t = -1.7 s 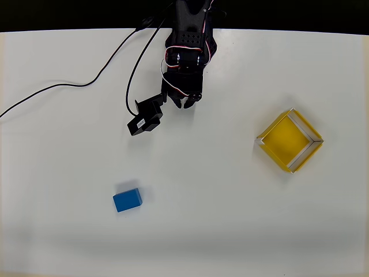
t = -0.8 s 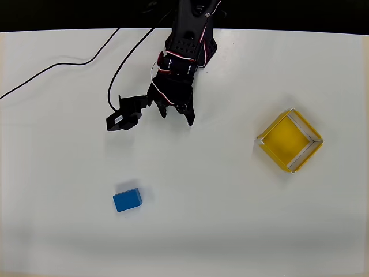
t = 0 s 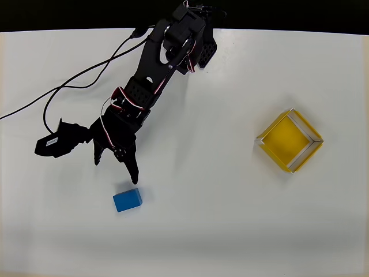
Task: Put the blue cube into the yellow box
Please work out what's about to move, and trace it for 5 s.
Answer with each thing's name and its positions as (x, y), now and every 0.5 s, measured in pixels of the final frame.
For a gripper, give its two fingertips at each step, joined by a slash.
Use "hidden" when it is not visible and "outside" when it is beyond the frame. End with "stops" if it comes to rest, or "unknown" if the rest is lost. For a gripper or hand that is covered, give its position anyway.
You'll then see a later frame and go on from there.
blue cube: (127, 200) (127, 200) (127, 200) (127, 200) (127, 200) (127, 200) (125, 198) (126, 197) (147, 204) (219, 192) (269, 169)
gripper: (98, 165)/(129, 187) (89, 183)/(107, 213) (99, 188)/(110, 221) (120, 188)/(127, 223) (126, 190)/(131, 222) (127, 189)/(131, 212) (127, 189)/(130, 205) (127, 189)/(132, 203) (144, 197)/(155, 209) (208, 196)/(226, 199) (262, 179)/(278, 172)

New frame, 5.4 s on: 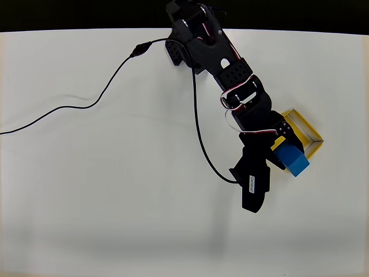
blue cube: (291, 158) (300, 146) (296, 144) (298, 143) stops
gripper: (287, 170)/(301, 159) (298, 157)/(311, 146) (291, 153)/(303, 143) (290, 148)/(305, 138) (299, 158)/(313, 145) (271, 181)/(284, 174) (197, 164)/(205, 164) (183, 139)/(185, 139) (181, 129)/(182, 129) (182, 107)/(183, 107) (182, 107)/(182, 107)

